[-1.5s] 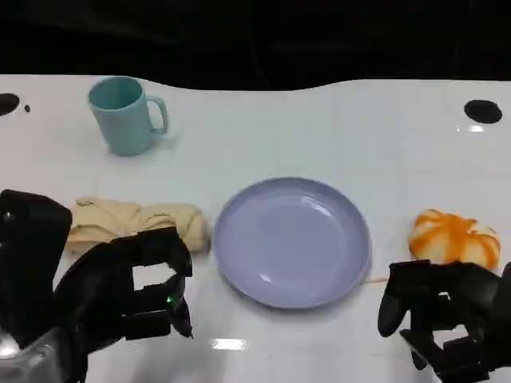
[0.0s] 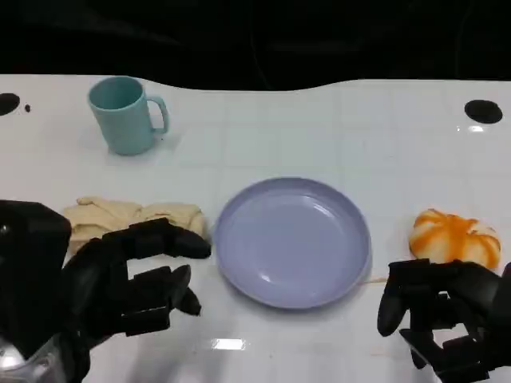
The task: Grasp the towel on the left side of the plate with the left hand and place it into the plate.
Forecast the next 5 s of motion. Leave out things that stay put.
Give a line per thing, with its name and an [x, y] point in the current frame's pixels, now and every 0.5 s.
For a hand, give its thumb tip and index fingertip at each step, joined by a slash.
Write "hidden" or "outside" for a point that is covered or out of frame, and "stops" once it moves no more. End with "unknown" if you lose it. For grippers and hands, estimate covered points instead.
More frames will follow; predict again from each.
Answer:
rolled beige towel: [136, 227] [136, 227] [136, 227] [133, 227] [128, 226] [123, 225] [178, 222] [249, 217] [275, 223] [287, 231] [287, 231]
left robot hand: [188, 268]/[208, 251] [173, 263]/[199, 226] [159, 258]/[189, 200] [150, 253]/[181, 191] [145, 249]/[174, 193] [140, 244]/[167, 195] [191, 241]/[222, 191] [256, 239]/[291, 185] [271, 245]/[314, 182] [269, 250]/[317, 185] [244, 246]/[285, 202]
right robot hand: [401, 332]/[385, 334] [398, 334]/[382, 336] [396, 336]/[379, 338] stops

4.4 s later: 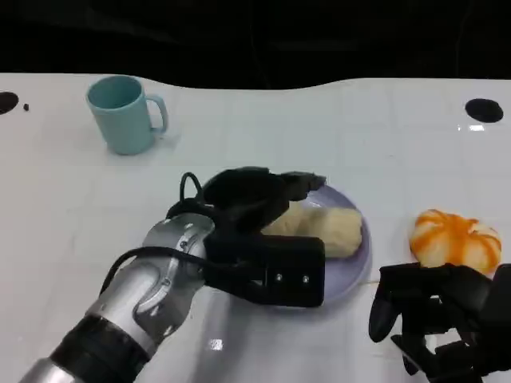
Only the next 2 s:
left robot hand: [274, 251]/[323, 181] [249, 247]/[291, 198] [224, 243]/[259, 215] [180, 263]/[195, 262] [166, 265]/[174, 260]
right robot hand: [393, 337]/[375, 339] [393, 335]/[376, 336] [394, 332]/[376, 333] [400, 329]/[383, 330] [400, 329]/[383, 331]

